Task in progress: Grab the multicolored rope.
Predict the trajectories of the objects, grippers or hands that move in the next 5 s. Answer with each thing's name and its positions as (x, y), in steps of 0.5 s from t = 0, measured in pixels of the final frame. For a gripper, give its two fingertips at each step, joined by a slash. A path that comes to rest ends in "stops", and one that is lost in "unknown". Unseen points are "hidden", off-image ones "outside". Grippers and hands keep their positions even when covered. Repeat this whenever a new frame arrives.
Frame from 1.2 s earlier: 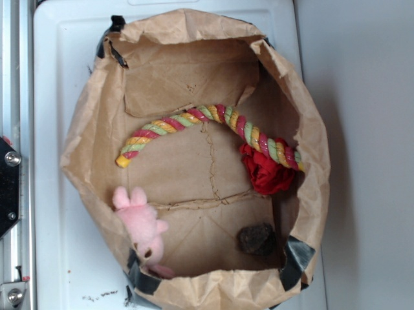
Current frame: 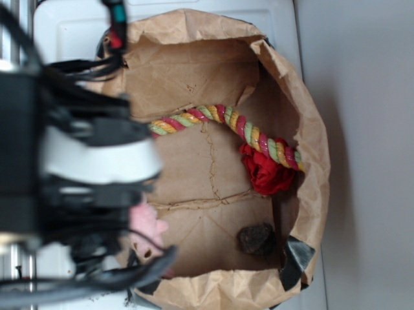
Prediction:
black robot gripper: (103, 189)/(103, 123) (131, 177)/(132, 111) (147, 171)/(148, 104) (145, 172)/(146, 105) (154, 168)/(155, 100) (169, 160)/(173, 91) (172, 158)/(176, 94) (191, 160)/(195, 96) (206, 161)/(211, 99) (216, 161)/(222, 100) (226, 160)/(234, 101)

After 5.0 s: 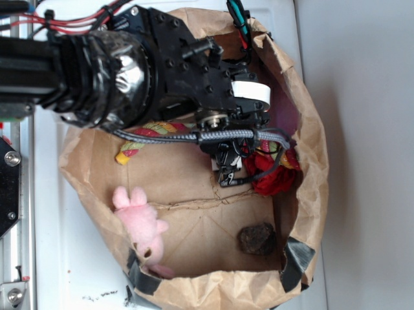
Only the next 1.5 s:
multicolored twisted rope: (215, 129) (211, 133) (206, 136) (199, 139)
black robot gripper: (226, 160)/(234, 101) (223, 141)/(227, 116) (212, 145)/(215, 123) (196, 150)/(199, 125)

